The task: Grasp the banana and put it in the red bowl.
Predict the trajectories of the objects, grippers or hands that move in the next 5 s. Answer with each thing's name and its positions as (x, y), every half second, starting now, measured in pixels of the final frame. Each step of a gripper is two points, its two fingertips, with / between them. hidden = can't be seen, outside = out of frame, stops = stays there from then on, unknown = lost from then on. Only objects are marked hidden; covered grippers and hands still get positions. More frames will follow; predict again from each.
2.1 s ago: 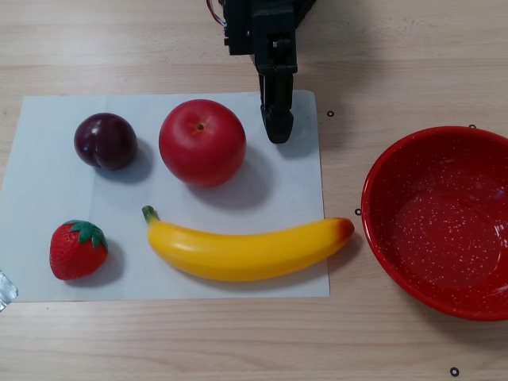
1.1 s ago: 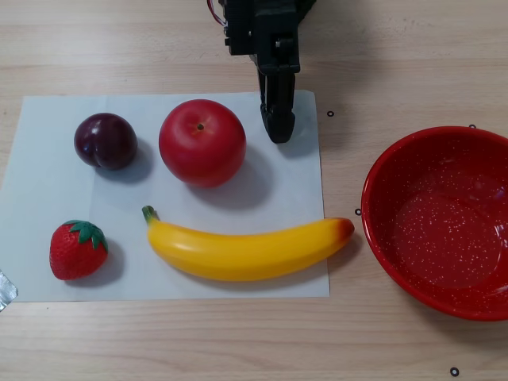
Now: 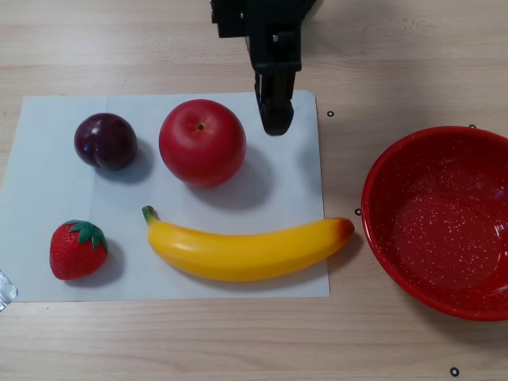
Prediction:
yellow banana: (248, 252) (248, 252) (248, 252) (248, 252) (248, 252) (248, 252) (248, 252) (248, 251) (267, 234) (315, 196) (363, 157)
black robot gripper: (275, 129)/(276, 133) (260, 139)/(261, 144) (251, 176)/(251, 192) (247, 207)/(246, 252) (243, 221)/(242, 289) (241, 223)/(241, 304) (239, 226)/(239, 309) (237, 229)/(235, 299) (255, 216)/(258, 277) (303, 180)/(322, 234) (351, 144)/(386, 192)

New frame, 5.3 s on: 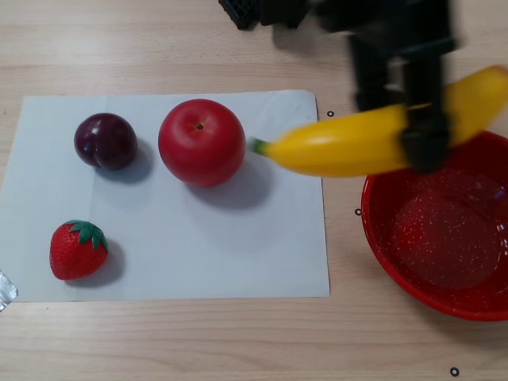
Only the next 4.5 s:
yellow banana: (392, 133) (445, 186) (481, 221) (476, 200) (479, 209) (476, 205) stops
black robot gripper: (379, 123)/(425, 167) (416, 160)/(471, 197) (446, 191)/(506, 221) (417, 183)/(435, 199) (382, 141)/(395, 152) (325, 124)/(329, 130) (303, 151)/(307, 156) (294, 152)/(298, 158) (284, 141)/(286, 147) (279, 137)/(281, 142)

